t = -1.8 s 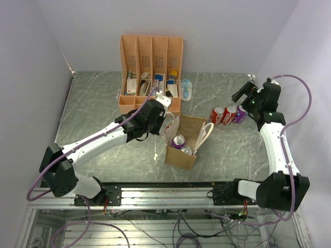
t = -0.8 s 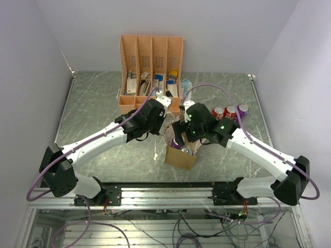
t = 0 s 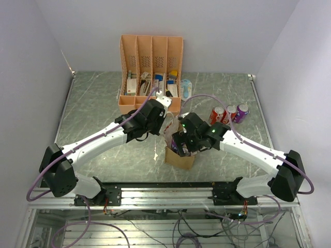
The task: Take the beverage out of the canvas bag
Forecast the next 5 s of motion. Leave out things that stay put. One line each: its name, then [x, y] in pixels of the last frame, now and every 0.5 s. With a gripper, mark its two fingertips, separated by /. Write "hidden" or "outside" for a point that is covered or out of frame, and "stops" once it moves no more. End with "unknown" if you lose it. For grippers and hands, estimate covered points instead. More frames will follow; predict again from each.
purple soda can: [177, 144] [177, 144] [177, 144] [178, 144] [178, 144] [178, 144] [177, 141] [180, 134] [185, 117] hidden hidden
robot's right gripper: [179, 153]/[195, 146] [175, 153]/[190, 146] [176, 148]/[193, 143] [172, 144]/[188, 139] [172, 144]/[186, 141] [172, 145]/[184, 142] [172, 139]/[184, 136] [175, 130]/[187, 129] [181, 113]/[194, 113] [202, 99]/[216, 100] [239, 89]/[252, 95]

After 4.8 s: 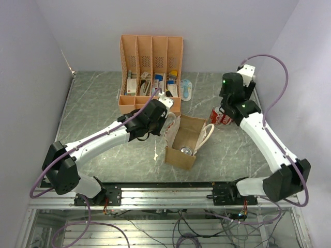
purple soda can: hidden [260, 103] [258, 107] [254, 111] stops
robot's right gripper: [230, 89]/[244, 94] [254, 90]/[264, 98] [260, 100]/[268, 109] [251, 107]/[259, 116] [251, 107]/[257, 116] [250, 107]/[257, 117] [249, 104]/[260, 117] [256, 93]/[268, 107] [204, 94]/[220, 97] [177, 127]/[191, 121] [178, 149]/[191, 142]

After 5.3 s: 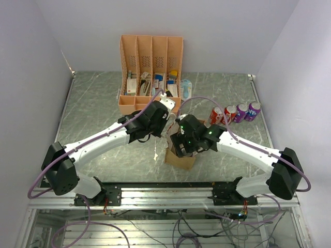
brown canvas bag: [185, 143] [186, 143] [187, 143] [188, 145] [189, 146] [187, 146] [178, 143] stops
purple soda can: [186, 154] [187, 155] [187, 154] [187, 152] [186, 144] [188, 119] [198, 98] [199, 109] [201, 116] stops
robot's right gripper: [177, 154]/[192, 146] [178, 157]/[190, 151] [180, 157]/[191, 152] [180, 151]/[191, 147] [180, 139]/[191, 137] [183, 114]/[194, 113] [192, 91]/[205, 91] [192, 106]/[204, 104] [194, 113]/[205, 111] [195, 113]/[207, 112] [196, 115]/[207, 114]

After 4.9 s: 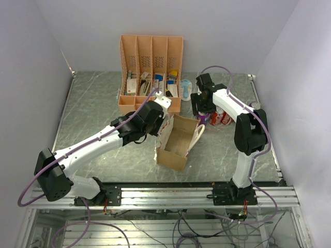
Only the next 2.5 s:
robot's left gripper: [158, 125]/[159, 126] [156, 124]/[161, 127] [155, 124]/[162, 128] [149, 119]/[165, 129] [130, 107]/[149, 116] [113, 99]/[132, 106]
robot's right gripper: [196, 115]/[207, 114] [195, 115]/[207, 114] [194, 110]/[209, 109] [177, 110]/[195, 104] [204, 106]/[226, 101] [227, 112]/[249, 106]

